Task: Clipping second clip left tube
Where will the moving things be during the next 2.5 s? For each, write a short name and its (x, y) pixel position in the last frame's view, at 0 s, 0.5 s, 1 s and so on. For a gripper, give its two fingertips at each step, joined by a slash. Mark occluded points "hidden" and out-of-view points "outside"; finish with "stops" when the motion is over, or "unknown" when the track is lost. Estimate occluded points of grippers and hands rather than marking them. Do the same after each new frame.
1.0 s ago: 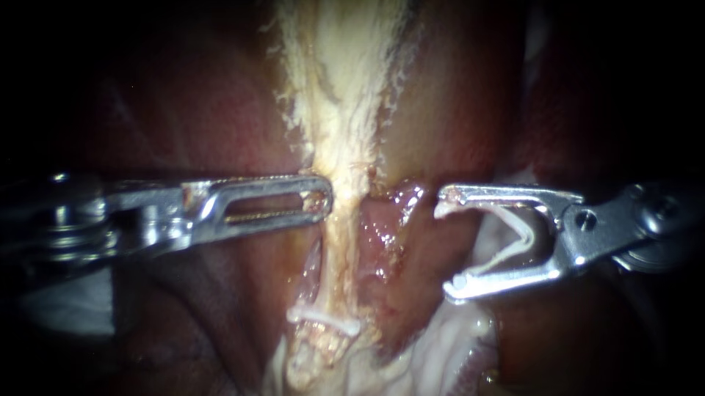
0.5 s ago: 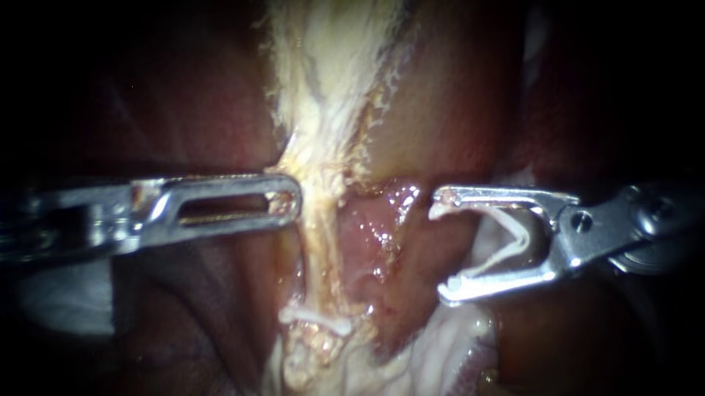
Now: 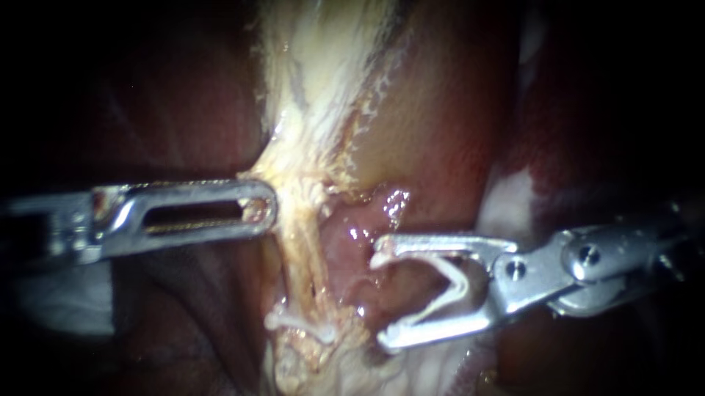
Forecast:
white surgical clip: (427, 289) (352, 311) (335, 311) (320, 316) (306, 323) (295, 329)
right gripper: (376, 244)/(381, 342) (311, 275)/(317, 359) (303, 274)/(294, 358) (290, 285)/(276, 353) (273, 304)/(262, 346) (260, 319)/(251, 341)

